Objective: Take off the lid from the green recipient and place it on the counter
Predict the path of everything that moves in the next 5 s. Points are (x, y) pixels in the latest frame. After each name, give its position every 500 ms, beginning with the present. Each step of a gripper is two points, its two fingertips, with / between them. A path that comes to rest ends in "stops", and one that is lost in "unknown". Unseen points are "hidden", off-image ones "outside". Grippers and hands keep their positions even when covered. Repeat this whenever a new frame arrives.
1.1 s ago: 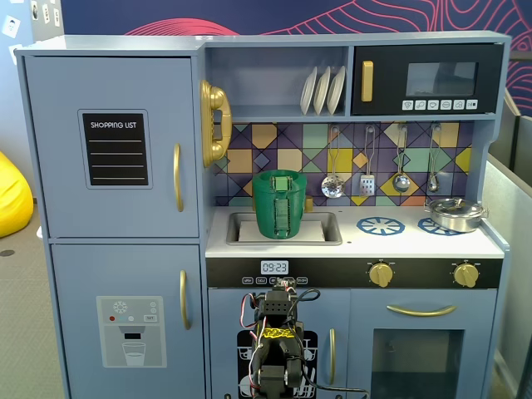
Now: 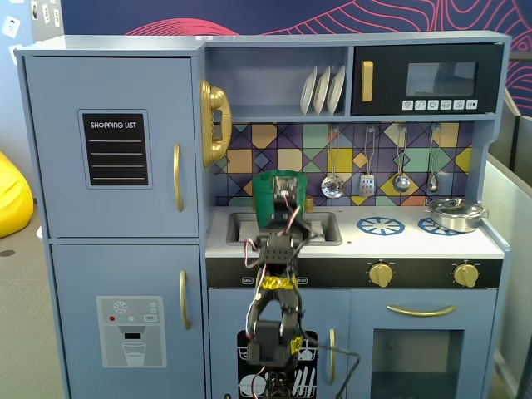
green round lid: (279, 180) (279, 180) (279, 180) (279, 180) (278, 170) (347, 178) (385, 218) (380, 233) stops
black robot gripper: (277, 216)/(301, 214) (274, 188)/(302, 185) (273, 181)/(298, 180) (273, 182)/(291, 182) (272, 173)/(288, 173) (333, 181)/(348, 182) (368, 220)/(382, 218) (365, 236)/(379, 234) (357, 234)/(376, 234) (330, 251)/(351, 252) (292, 281)/(312, 283)

